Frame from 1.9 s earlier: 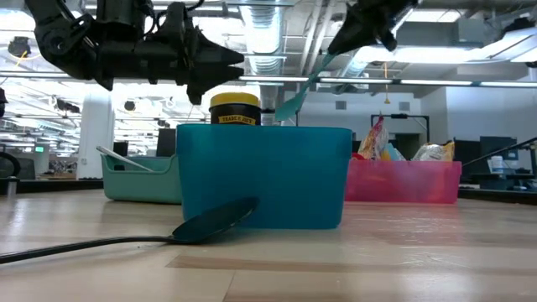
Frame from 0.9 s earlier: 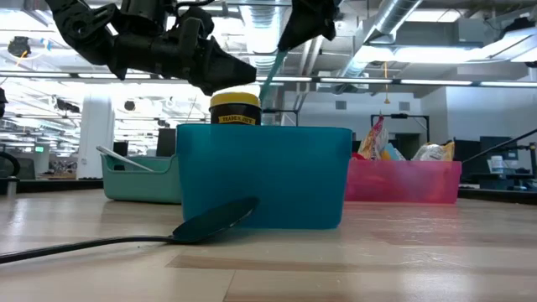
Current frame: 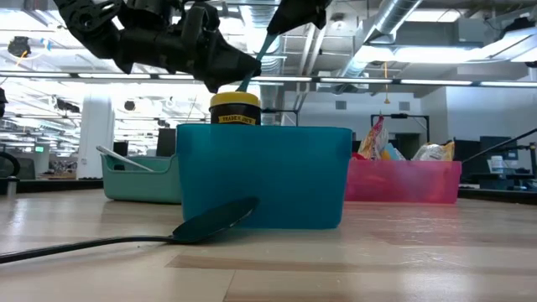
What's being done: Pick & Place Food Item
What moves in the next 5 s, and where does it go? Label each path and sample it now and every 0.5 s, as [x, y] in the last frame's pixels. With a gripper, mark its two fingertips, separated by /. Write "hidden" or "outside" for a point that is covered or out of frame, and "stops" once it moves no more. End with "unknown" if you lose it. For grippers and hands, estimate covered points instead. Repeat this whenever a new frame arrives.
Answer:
teal plastic spoon: [251, 73] [253, 72] [253, 72] [253, 72] [253, 72] [253, 69] [253, 57] [252, 36] [250, 23] [250, 20] [249, 17]
robot's left gripper: [261, 72]/[261, 66] [261, 69]/[261, 68] [261, 69]/[261, 68] [261, 69]/[261, 69] [260, 71]/[260, 71] [261, 67]/[261, 67] [261, 48]/[261, 48] [257, 28]/[257, 27] [253, 20]/[253, 20] [253, 19]/[253, 18] [252, 12]/[252, 12]
robot's right gripper: [271, 34]/[272, 34] [271, 34]/[271, 34] [271, 34]/[271, 34] [270, 32]/[271, 34] [265, 17]/[268, 23] [285, 6]/[289, 14] [297, 21]/[300, 29] [301, 32]/[304, 45] [282, 39]/[283, 54] [256, 43]/[257, 59] [249, 31]/[250, 45]

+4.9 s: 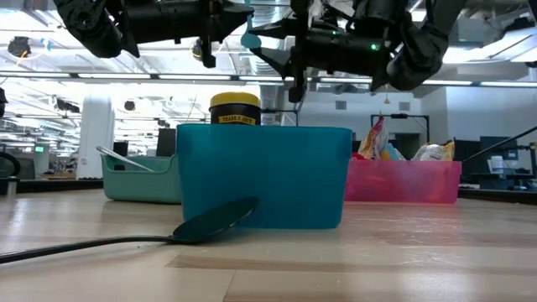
teal plastic spoon: [249, 17] [248, 17] [248, 19] [248, 22] [247, 32] [248, 45] [250, 58] [253, 70] [254, 74] [256, 77] [256, 81]
robot's left gripper: [252, 13]/[252, 12] [252, 13]/[252, 13] [252, 19]/[253, 17] [255, 39]/[259, 27] [246, 40]/[251, 24] [230, 40]/[234, 24] [220, 47]/[224, 32] [219, 53]/[223, 39] [218, 57]/[221, 46] [223, 61]/[225, 52] [225, 65]/[227, 56]
robot's right gripper: [250, 32]/[251, 47] [250, 43]/[250, 49] [250, 51]/[251, 52] [251, 55]/[251, 55] [251, 62]/[251, 62] [262, 69]/[262, 69] [275, 86]/[275, 86] [279, 98]/[279, 98] [280, 99]/[280, 99] [281, 103]/[281, 103] [285, 108]/[285, 108]

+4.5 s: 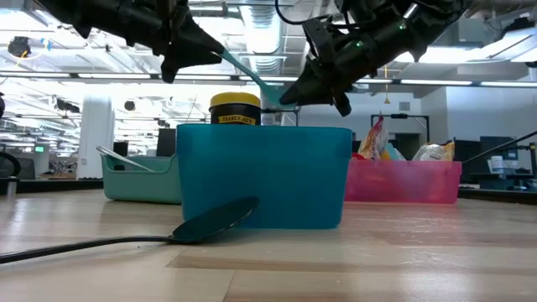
teal plastic spoon: [256, 77] [256, 81] [256, 82] [256, 83] [256, 83] [256, 84] [246, 86] [228, 88] [211, 91] [190, 105] [168, 128]
robot's left gripper: [222, 60]/[224, 52] [225, 65]/[227, 57] [225, 63]/[226, 59] [225, 63]/[225, 62] [225, 64]/[225, 63] [225, 64]/[225, 64] [224, 66]/[224, 65] [219, 65]/[219, 64] [193, 67]/[193, 66] [170, 78]/[170, 77] [153, 103]/[153, 102]
robot's right gripper: [282, 103]/[282, 103] [285, 108]/[285, 108] [285, 109]/[285, 109] [285, 109]/[285, 109] [285, 109]/[285, 109] [285, 109]/[285, 109] [283, 106]/[286, 110] [300, 80]/[303, 86] [308, 82]/[311, 87] [310, 84]/[312, 89] [311, 86]/[314, 92]

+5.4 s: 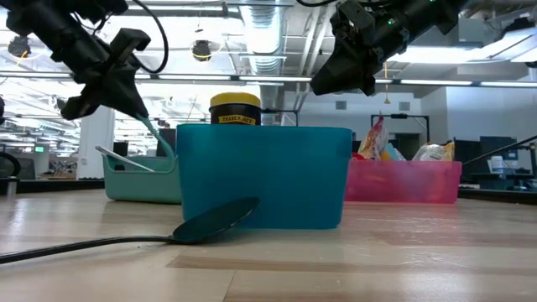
teal plastic spoon: [161, 143] [159, 145] [158, 146] [154, 150] [143, 165] stops
robot's left gripper: [146, 118]/[147, 117] [144, 122]/[146, 121] [142, 122]/[144, 120] [138, 125]/[144, 119] [118, 138]/[126, 131] [119, 138]/[126, 130] [162, 59]/[160, 44] outside outside [147, 16]/outside [132, 64]/[118, 51]
robot's right gripper: [312, 86]/[314, 92] [311, 86]/[314, 92] [311, 86]/[314, 92] [311, 86]/[314, 92] [311, 86]/[314, 92] [311, 86]/[314, 92] [311, 86]/[314, 92] [311, 86]/[314, 92] [323, 100]/[325, 105] [329, 94]/[330, 99] [329, 91]/[332, 94]

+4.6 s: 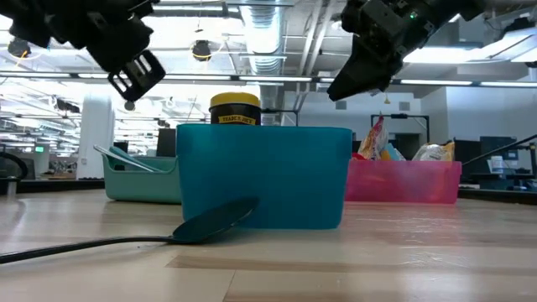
blue plastic bin: [264, 176] [264, 176] [264, 176] [264, 176] [266, 176] [271, 177] [280, 177] [292, 178] [296, 179] stops
dark jar with yellow lid: [235, 134] [235, 134] [235, 134] [235, 134] [237, 135] [243, 137] [253, 140] [266, 145] [272, 147] stops
robot's left gripper: [147, 29]/[131, 3] [128, 66]/[117, 56] [140, 105]/[140, 105] [153, 114]/[153, 114] [167, 118]/[167, 118] [177, 129]/[177, 129] [213, 145]/[213, 145] [235, 152]/[235, 152] [235, 152]/[235, 152] [193, 143]/[193, 143] [200, 61]/[200, 61]

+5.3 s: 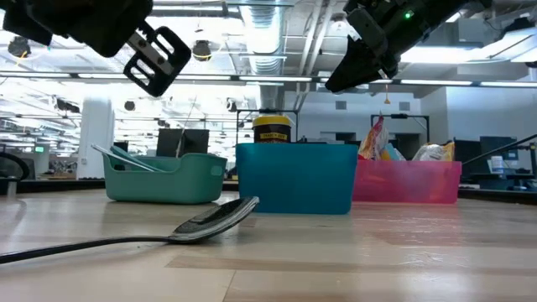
dark metal spoon: [130, 237] [130, 237] [130, 237] [130, 237] [130, 237] [130, 237] [128, 237] [125, 238] [121, 239] [119, 236] [120, 198]
robot's left gripper: outside [215, 109]/[215, 109] [221, 177]/[221, 177] [224, 192]/[223, 190] [226, 208]/[217, 195] [228, 225]/[220, 212] [230, 224]/[222, 211] [221, 221]/[219, 218] [223, 218]/[221, 215] [224, 215]/[223, 214] [232, 167]/[232, 167]

